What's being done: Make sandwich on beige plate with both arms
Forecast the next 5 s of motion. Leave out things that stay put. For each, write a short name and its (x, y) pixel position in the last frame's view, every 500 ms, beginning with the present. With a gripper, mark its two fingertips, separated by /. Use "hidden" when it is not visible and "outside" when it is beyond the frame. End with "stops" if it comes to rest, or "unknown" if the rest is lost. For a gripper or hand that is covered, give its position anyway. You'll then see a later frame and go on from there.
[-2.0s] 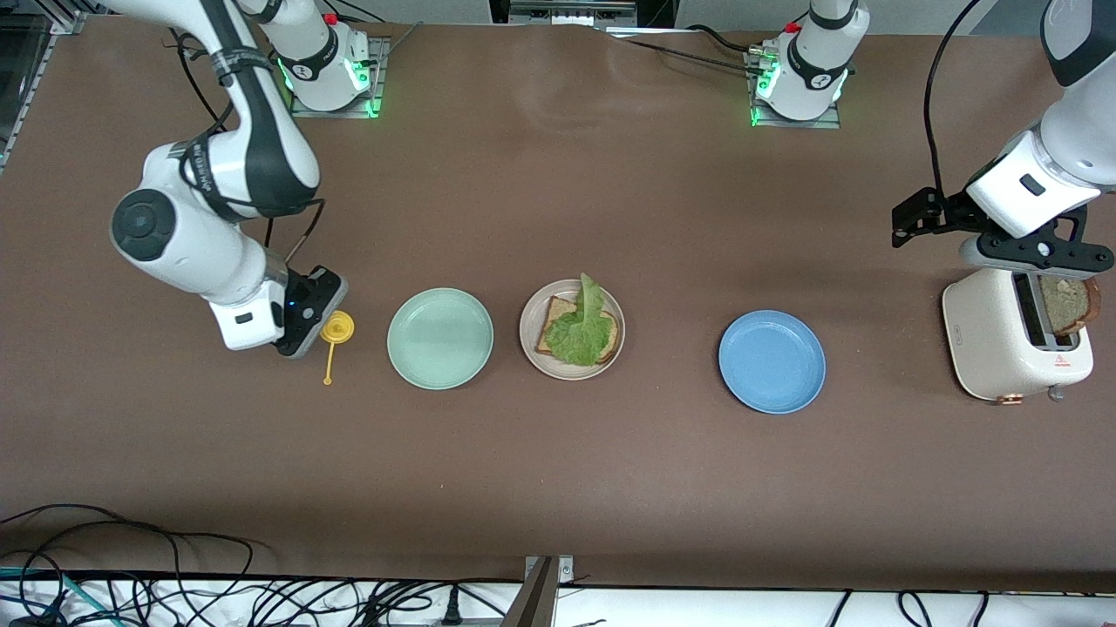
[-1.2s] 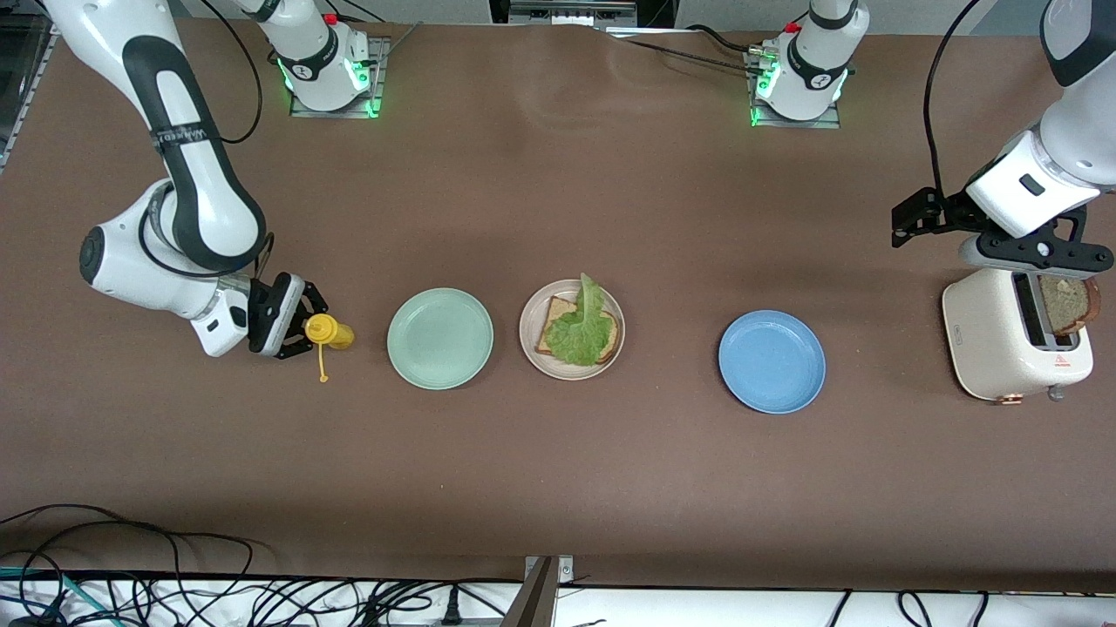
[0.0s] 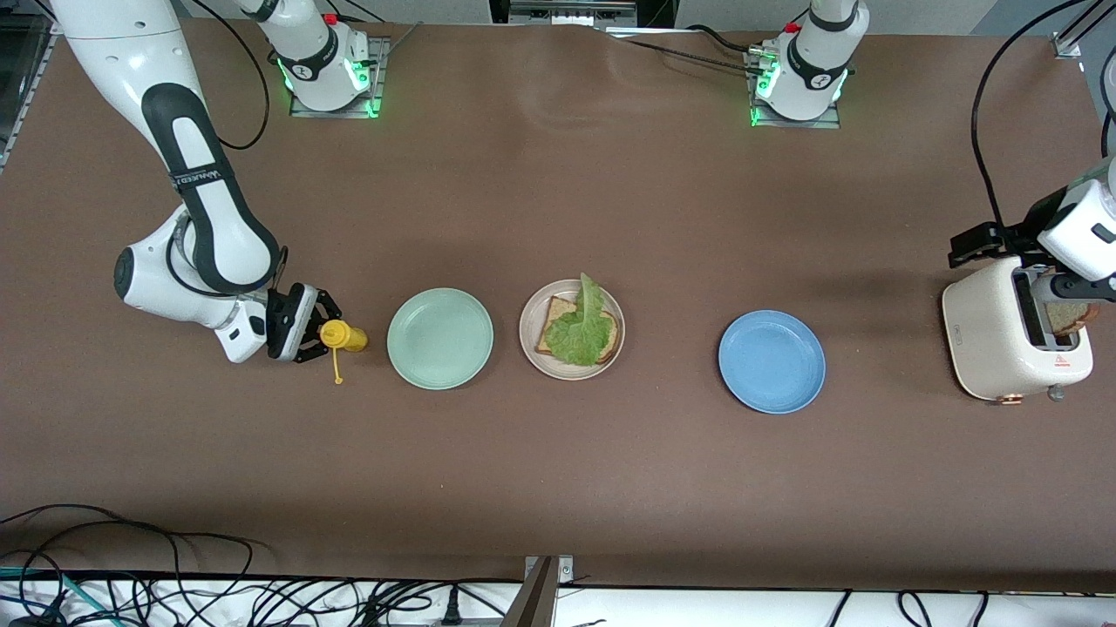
slice of bread: (1067, 303) (1067, 303) (1067, 303) (1066, 300) (1069, 295) (1060, 290) (978, 287) (835, 287) (653, 302) (584, 306) (569, 303)
robot's left gripper: (953, 261)/(1019, 261) (1024, 268)/(1086, 263) (1062, 280)/outside (1052, 291)/(1087, 293) (1075, 288)/(1083, 288) (1098, 273)/(1103, 274) (1044, 268)/(1050, 269) (854, 263)/(858, 266) (654, 296)/(657, 298) (597, 296)/(600, 297) (588, 298)/(590, 300)
robot's right gripper: (348, 342)/(351, 334) (348, 341)/(351, 333) (338, 355)/(350, 322) (319, 365)/(337, 321) (293, 357)/(320, 315) (278, 344)/(314, 310) (263, 318)/(312, 299) (221, 248)/(279, 243) (201, 224)/(263, 224) (186, 201)/(249, 204) (181, 199)/(245, 202)

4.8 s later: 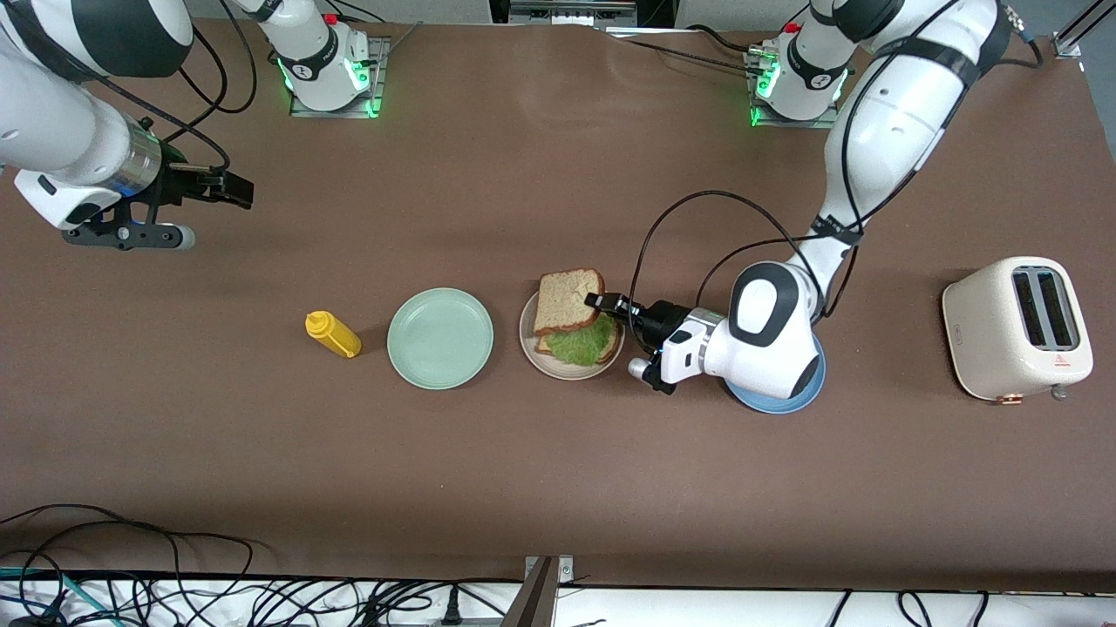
robot's left gripper: (588, 297)/(590, 298) (589, 299)/(591, 301) (595, 312)/(609, 330) (632, 326)/(654, 357) (682, 317)/(718, 354) (765, 292)/(815, 327) (872, 242)/(939, 266) (926, 253)/(993, 265) (920, 247)/(991, 258) stops
robot's right gripper: (181, 200)/(245, 203) (180, 200)/(244, 203) (144, 198)/(208, 203) (150, 197)/(214, 202) (152, 197)/(216, 201) (166, 193)/(232, 195) (174, 201)/(240, 201) stops

